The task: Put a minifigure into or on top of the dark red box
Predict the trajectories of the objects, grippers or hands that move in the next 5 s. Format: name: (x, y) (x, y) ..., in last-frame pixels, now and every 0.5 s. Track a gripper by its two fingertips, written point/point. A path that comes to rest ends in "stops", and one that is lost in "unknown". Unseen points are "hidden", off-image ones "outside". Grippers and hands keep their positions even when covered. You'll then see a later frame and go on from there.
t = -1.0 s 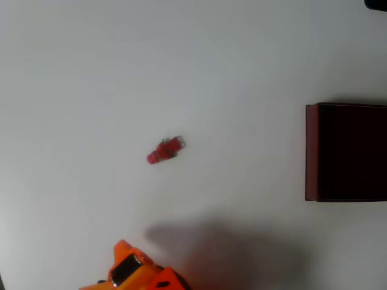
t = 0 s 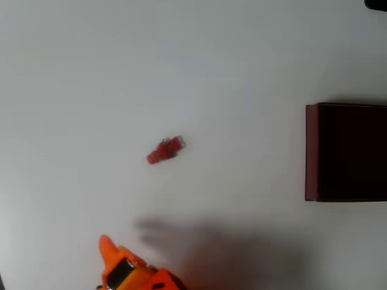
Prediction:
orange robot gripper: (104, 236)/(121, 246) (117, 204)/(134, 215) (131, 173)/(146, 183) (139, 157)/(154, 165) (145, 145)/(161, 151) (152, 134)/(167, 137) (156, 131)/(171, 145) (161, 132)/(173, 152) (166, 144)/(172, 154) (165, 144)/(172, 154) (179, 145)/(186, 155)

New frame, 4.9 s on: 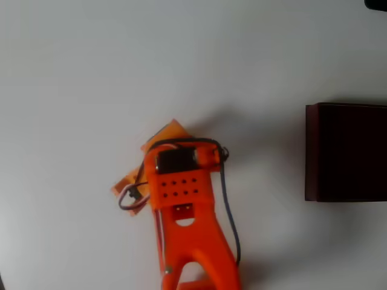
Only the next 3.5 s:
orange robot gripper: (163, 144)/(170, 153) (243, 152)/(250, 160) (322, 160)/(330, 166) (373, 164)/(381, 171) (324, 152)/(332, 158) (152, 171)/(156, 173) (111, 228)/(115, 230) (119, 242)/(122, 242)

